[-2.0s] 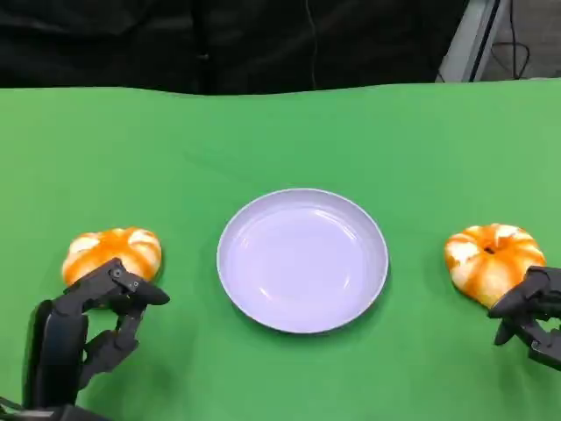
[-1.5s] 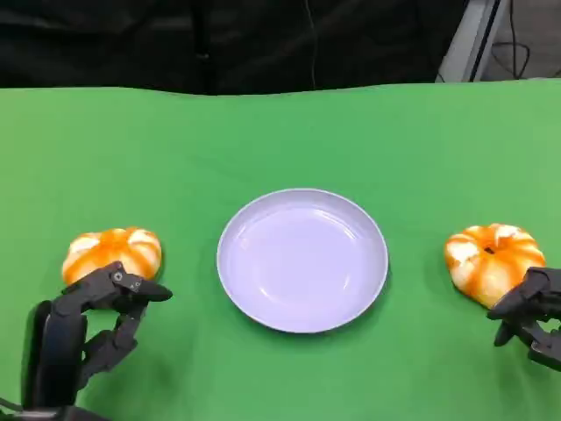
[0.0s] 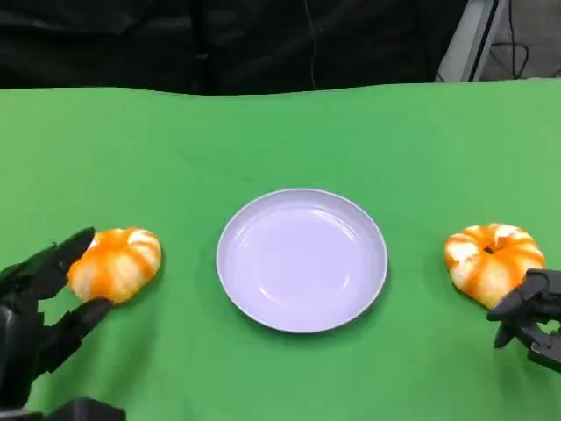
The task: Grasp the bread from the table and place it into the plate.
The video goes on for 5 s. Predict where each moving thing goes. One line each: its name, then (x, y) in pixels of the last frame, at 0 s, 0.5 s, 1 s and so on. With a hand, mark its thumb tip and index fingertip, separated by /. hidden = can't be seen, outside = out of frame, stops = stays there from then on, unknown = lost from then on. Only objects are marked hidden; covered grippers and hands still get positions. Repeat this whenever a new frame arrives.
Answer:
hand on the left: (111, 302)/(94, 229) (120, 320)/(104, 231) (117, 312)/(103, 217) (117, 309)/(105, 212) (119, 309)/(109, 211) (123, 310)/(116, 213) (130, 309)/(133, 218) (127, 305)/(135, 221) (120, 301)/(125, 225) (116, 298)/(117, 228) (119, 295)/(121, 233)

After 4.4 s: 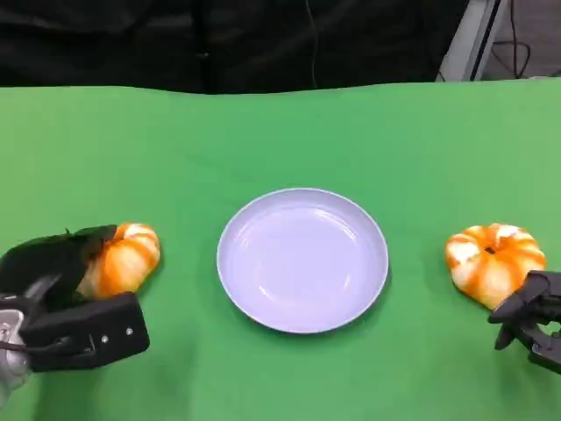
round orange striped bread: (114, 261) (117, 260) (117, 259) (119, 258) (130, 249) (141, 240) (163, 221) (189, 210) (215, 211) (241, 215) (267, 219)
hand on the left: (116, 298)/(117, 228) (119, 296)/(121, 232) (120, 292)/(121, 238) (123, 290)/(120, 239) (131, 284)/(131, 230) (139, 279)/(141, 220) (158, 261)/(163, 202) (180, 251)/(189, 191) (203, 254)/(216, 193) (227, 259)/(242, 197) (251, 263)/(269, 201)

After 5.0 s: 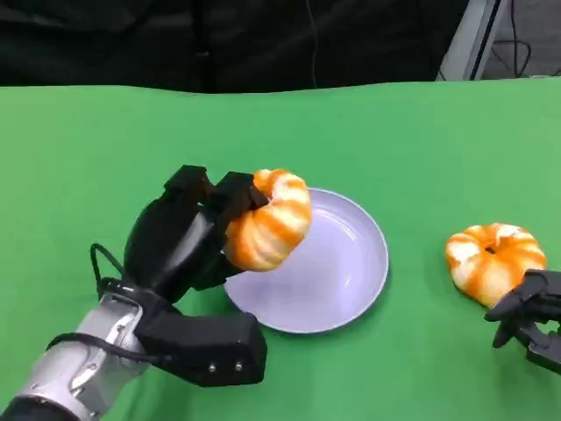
round orange striped bread: (266, 219) (287, 213) (295, 215) (305, 224) (309, 218) (305, 247) (317, 274) (319, 280) stops
hand on the left: (250, 263)/(267, 202) (270, 257)/(289, 195) (277, 260)/(298, 197) (280, 264)/(313, 201) (285, 264)/(315, 188) (290, 282)/(319, 191) (285, 291)/(312, 190) (263, 289)/(278, 185) (237, 284)/(238, 180) (215, 285)/(209, 185) (196, 289)/(188, 196)

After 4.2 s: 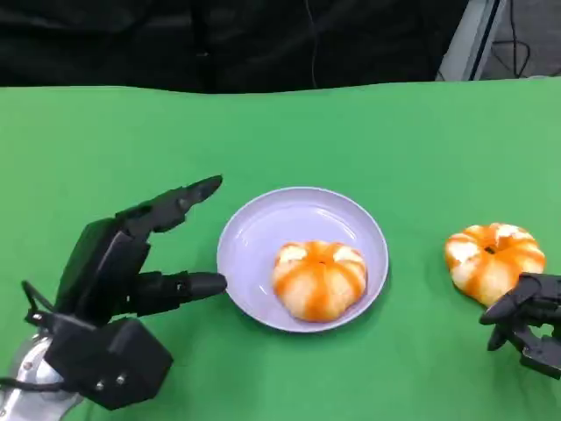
hand on the left: (226, 282)/(222, 178) (207, 287)/(201, 189) (189, 291)/(180, 200) (170, 296)/(159, 211) (160, 293)/(160, 228) (150, 290)/(162, 245) (140, 288)/(163, 261) (135, 297)/(161, 280) (129, 307)/(158, 300) (128, 310)/(158, 305) (129, 313)/(159, 307)

